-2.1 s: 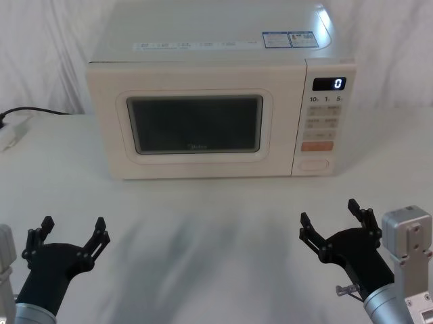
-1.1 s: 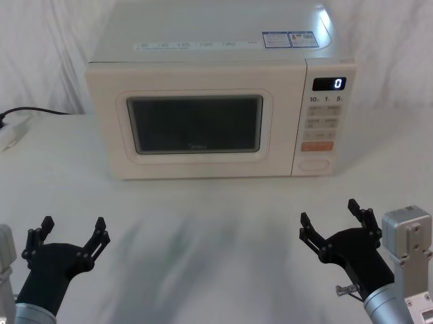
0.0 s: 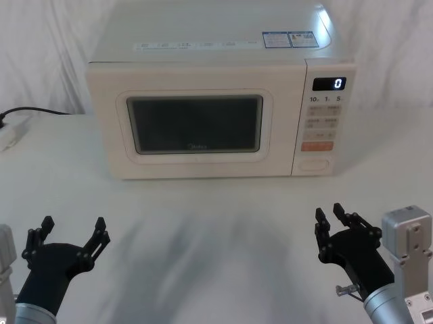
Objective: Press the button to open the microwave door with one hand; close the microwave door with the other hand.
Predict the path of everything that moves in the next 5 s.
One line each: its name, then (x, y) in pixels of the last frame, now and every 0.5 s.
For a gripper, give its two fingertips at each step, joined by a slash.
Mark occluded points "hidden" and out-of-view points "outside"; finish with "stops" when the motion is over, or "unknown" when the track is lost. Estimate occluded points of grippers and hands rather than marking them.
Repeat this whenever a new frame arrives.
right gripper: (319, 209)/(336, 205) (327, 210)/(332, 209) (328, 202)/(332, 201) (326, 191)/(331, 189) (321, 177)/(326, 176) (318, 168)/(322, 168) (318, 166)/(322, 165) (318, 163)/(322, 163) (319, 161)/(323, 160) stops

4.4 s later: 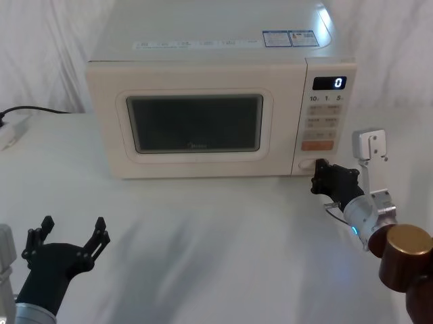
cream microwave door with dark window: (198, 122) (198, 122) (197, 122) (189, 155) (152, 182) (139, 187) (134, 189) stops
left gripper: (49, 218)/(100, 219) (49, 218)/(100, 219) (49, 218)/(100, 219) (49, 218)/(100, 219) (49, 218)/(100, 219) (49, 218)/(100, 219) (49, 218)/(100, 219) (49, 218)/(100, 219) (49, 218)/(100, 219) (55, 217)/(94, 218) (64, 218)/(85, 218)
right gripper: (318, 160)/(322, 159) (317, 160)/(321, 159) (315, 160)/(319, 159) (315, 160)/(319, 159) (318, 161)/(322, 160) (322, 165)/(326, 164) (320, 172)/(324, 170) (317, 178)/(322, 178) stops

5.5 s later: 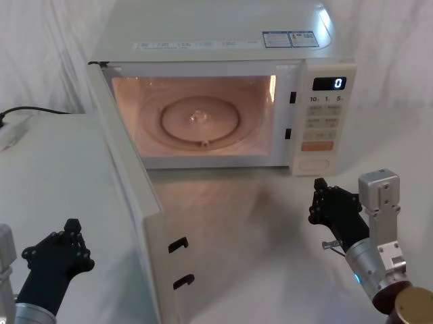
cream microwave door with dark window: (134, 189) (134, 189) (134, 189) (134, 189) (136, 188) (146, 184) (169, 173) (185, 159) (193, 148) (197, 138) (199, 130)
left gripper: (71, 220)/(76, 220) (70, 221)/(74, 221) (72, 202)/(76, 202) (87, 173)/(91, 173) (96, 155)/(101, 156) (116, 146)/(122, 147) (144, 134)/(150, 135) (175, 127)/(180, 128) (195, 114)/(200, 115) (204, 99)/(208, 100) (206, 91)/(211, 91)

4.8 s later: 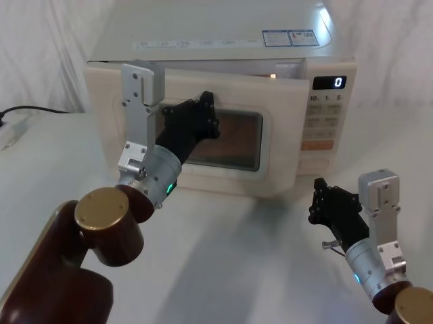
cream microwave door with dark window: (199, 132) (199, 127) (199, 125) stops
left gripper: (206, 92)/(211, 93) (206, 88)/(211, 89) (207, 85)/(211, 86) (208, 83)/(213, 84) (210, 81)/(215, 82) (207, 85)/(211, 86) (200, 94)/(205, 94) (177, 127)/(181, 128) (142, 161)/(147, 162) (128, 183)/(132, 183) (126, 187)/(130, 187)

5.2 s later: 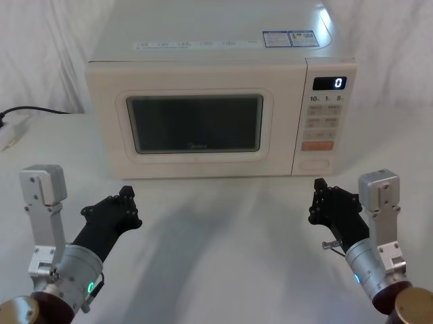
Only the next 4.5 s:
left gripper: (126, 187)/(130, 187) (126, 187)/(130, 187) (126, 187)/(130, 187) (126, 187)/(130, 187) (125, 187)/(130, 187) (122, 185)/(135, 186) (114, 184)/(145, 185) (108, 185)/(150, 186) stops
right gripper: (317, 180)/(321, 179) (316, 180)/(321, 179) (314, 180)/(323, 178) (305, 181)/(330, 174) (298, 183)/(337, 173) stops

